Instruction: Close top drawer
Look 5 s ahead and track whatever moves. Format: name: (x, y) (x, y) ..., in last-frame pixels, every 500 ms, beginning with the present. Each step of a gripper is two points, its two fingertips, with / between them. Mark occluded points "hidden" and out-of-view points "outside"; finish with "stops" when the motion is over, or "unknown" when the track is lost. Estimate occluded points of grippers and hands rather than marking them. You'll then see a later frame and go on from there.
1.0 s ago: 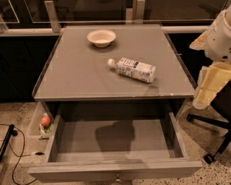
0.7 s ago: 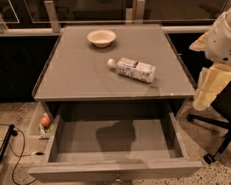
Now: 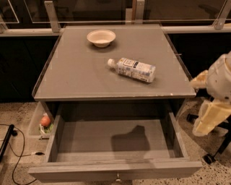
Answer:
gray wooden drawer: (115, 142) (115, 142) (115, 142) (115, 142) (115, 142) (115, 142) (115, 139) (115, 139) (115, 138) (115, 127) (114, 121)
robot gripper with yellow fingers: (190, 84)/(197, 133) (185, 123)/(188, 141) (183, 137)/(184, 143) (179, 146)/(180, 151) (174, 161)/(174, 165) (168, 172)/(168, 176) (162, 169)/(162, 173) (161, 168)/(162, 176) (162, 165)/(164, 184) (160, 144)/(162, 180) (152, 138)/(152, 159)

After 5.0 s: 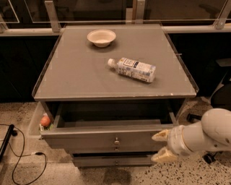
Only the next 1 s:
robot gripper with yellow fingers: (152, 138)/(152, 159) (148, 135)/(148, 143) (148, 133)/(148, 151)

